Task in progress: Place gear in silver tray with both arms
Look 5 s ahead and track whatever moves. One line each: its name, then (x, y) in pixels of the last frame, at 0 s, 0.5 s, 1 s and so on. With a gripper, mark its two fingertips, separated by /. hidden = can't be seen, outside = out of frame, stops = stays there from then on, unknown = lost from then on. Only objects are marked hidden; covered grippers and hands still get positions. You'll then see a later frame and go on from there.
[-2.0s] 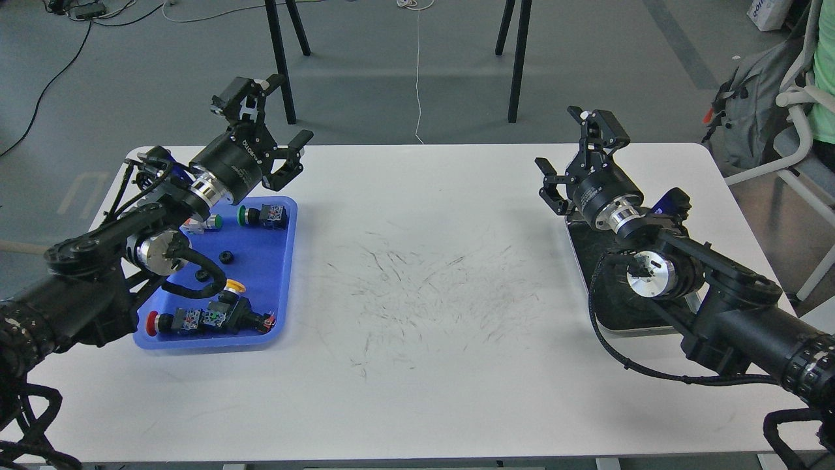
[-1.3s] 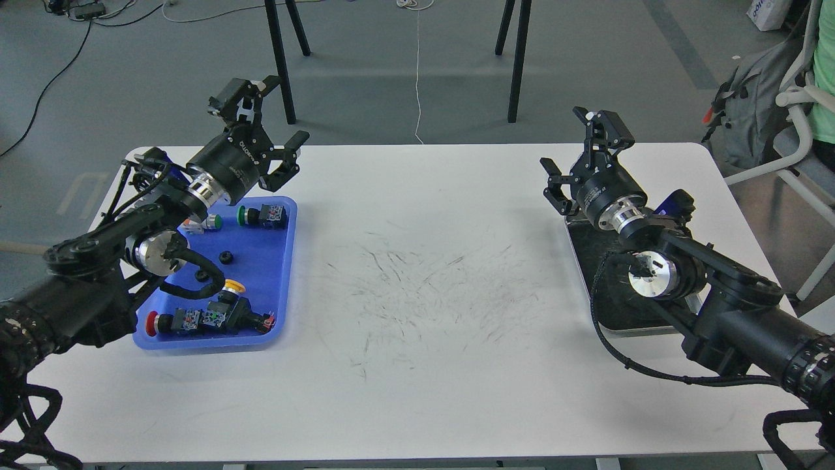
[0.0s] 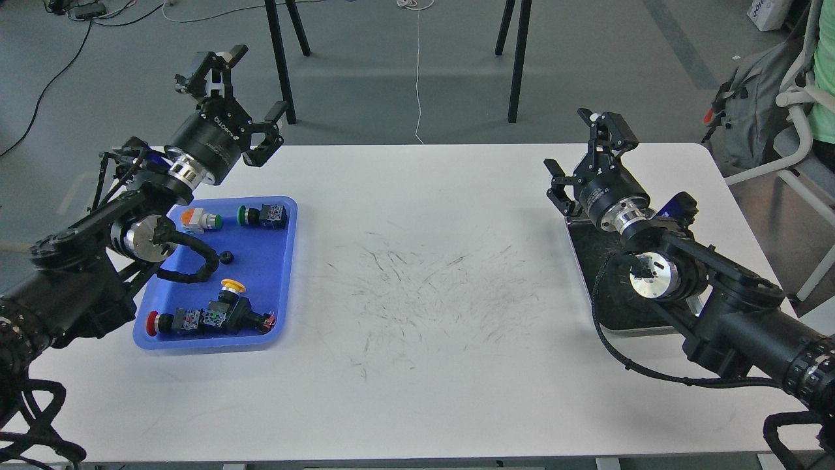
robot's left gripper: (242, 51)/(280, 101) (242, 39)/(282, 92) (271, 72)/(296, 126) (264, 77)/(278, 129) (174, 52)/(191, 103) (198, 74)/(215, 124) (231, 129)/(236, 173) (197, 135)/(190, 175) (219, 197)/(188, 210) (175, 228)/(133, 228) (195, 244)/(158, 237)
robot's right gripper: (579, 112)/(548, 158) (580, 116)/(549, 161) (580, 118)/(549, 163) (581, 121)/(549, 166) (579, 126)/(548, 171) (575, 128)/(544, 172) (578, 127)/(547, 171) (577, 131)/(547, 176) stops

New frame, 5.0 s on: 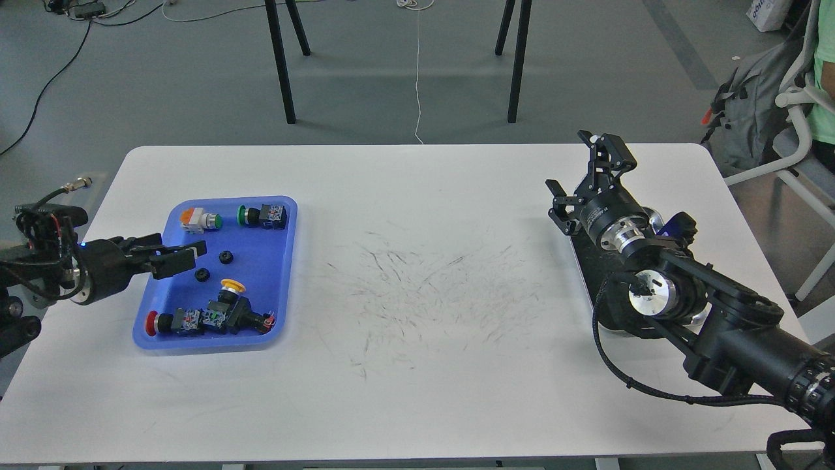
robot's left gripper: (198, 244)/(161, 238) (219, 263)/(184, 252) (220, 265)/(186, 254) (219, 273)/(188, 261) (231, 272)/(201, 260) (223, 271)/(193, 259) (222, 274)/(196, 263) (220, 277)/(197, 267) (214, 276)/(196, 268) (211, 282)/(195, 275) (206, 280)/(197, 276)

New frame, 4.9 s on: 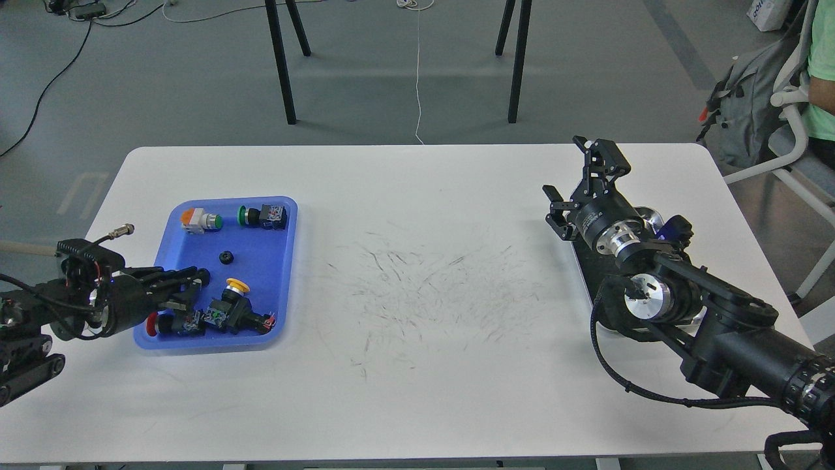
small black gear: (202, 275) (205, 262) (237, 203) (324, 179) (376, 210) (428, 241) (469, 268) (479, 282) (489, 296) (489, 297) (491, 312)
robot's left gripper: (206, 281)/(197, 277) (206, 266)/(199, 263) (235, 206)/(232, 205) (318, 179)/(316, 178) (449, 229)/(447, 227) (441, 245)/(439, 242) (470, 271)/(468, 269) (489, 291)/(487, 287) (489, 301)/(485, 295) (490, 304)/(483, 294) (494, 305)/(482, 290)
robot's right gripper: (575, 139)/(547, 183) (577, 139)/(549, 184) (580, 131)/(551, 176) (590, 116)/(561, 162) (613, 70)/(587, 121) (614, 70)/(589, 121) (623, 72)/(599, 123) (619, 78)/(598, 128) stops

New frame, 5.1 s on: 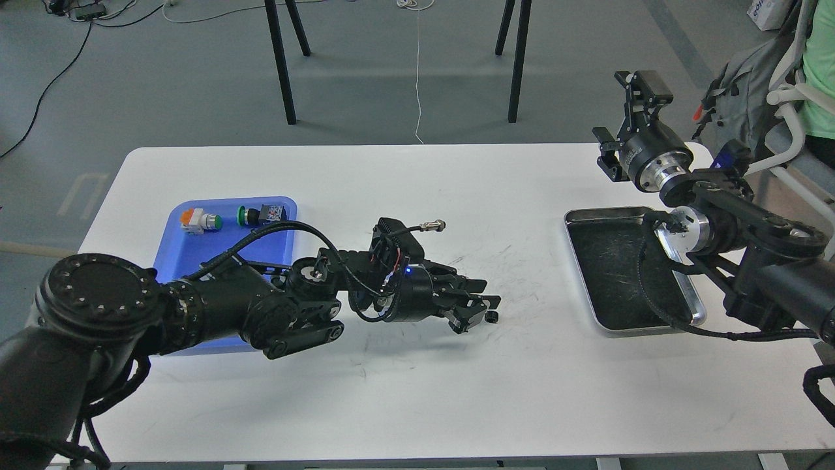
robot's left gripper: (496, 303)/(483, 287) (528, 234)/(506, 221) (490, 59)/(455, 78) (420, 2)/(406, 48) outside/(330, 50) (301, 48)/(318, 100) (289, 57)/(306, 108) (278, 59)/(296, 110) stops
robot's right gripper: (617, 75)/(596, 126) (604, 85)/(588, 136) (578, 133)/(582, 181) (554, 156)/(580, 190) (518, 208)/(557, 212) (482, 279)/(513, 251) (475, 320)/(496, 281) (477, 328)/(492, 287) (485, 341)/(494, 303) (496, 332)/(502, 309) (497, 329)/(502, 311)

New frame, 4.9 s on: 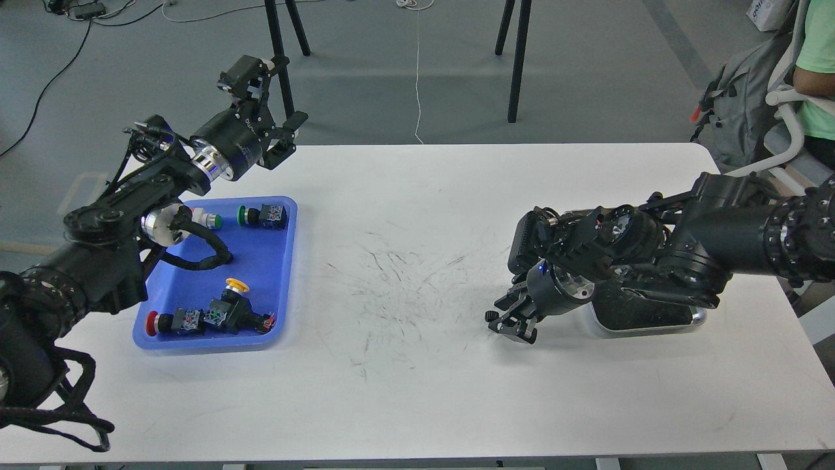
small black gear: (492, 316) (490, 313) (487, 310) (489, 298) (562, 222) (622, 223) (612, 227) (619, 232) (621, 244) stops
robot's left gripper: (282, 62)/(300, 113) (280, 66)/(297, 116) (277, 67)/(295, 117) (277, 68)/(294, 118) (284, 73)/(300, 123) (293, 92)/(308, 140) (303, 97)/(317, 145) (302, 100)/(315, 148) stops
robot's right gripper: (497, 331)/(502, 310) (486, 329)/(490, 313) (484, 323)/(484, 322) (491, 303)/(491, 303) (564, 223)/(565, 222) (620, 221)/(620, 221) (610, 225)/(610, 225) (618, 231)/(619, 232) (613, 233)/(630, 240) (606, 212)/(635, 226) (625, 114)/(640, 148)

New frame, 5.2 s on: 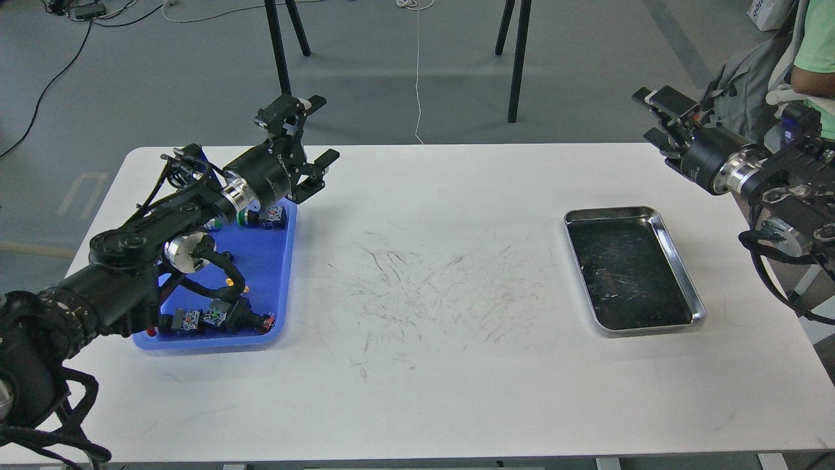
robot's left gripper: (326, 106)/(337, 154) (314, 121)/(321, 169) (260, 51)/(286, 106) (284, 98)/(306, 149) (297, 158)/(298, 201) (215, 125)/(218, 168) (265, 175)/(251, 208) (258, 211)/(227, 224) (248, 235)/(211, 231) (253, 255)/(221, 238) (251, 247)/(220, 231)
robot's right gripper: (641, 89)/(648, 127) (655, 80)/(655, 121) (657, 84)/(657, 125) (665, 78)/(661, 121) (696, 70)/(676, 117) (686, 76)/(666, 122) (674, 76)/(655, 122) (670, 79)/(652, 124) (663, 75)/(645, 121) stops

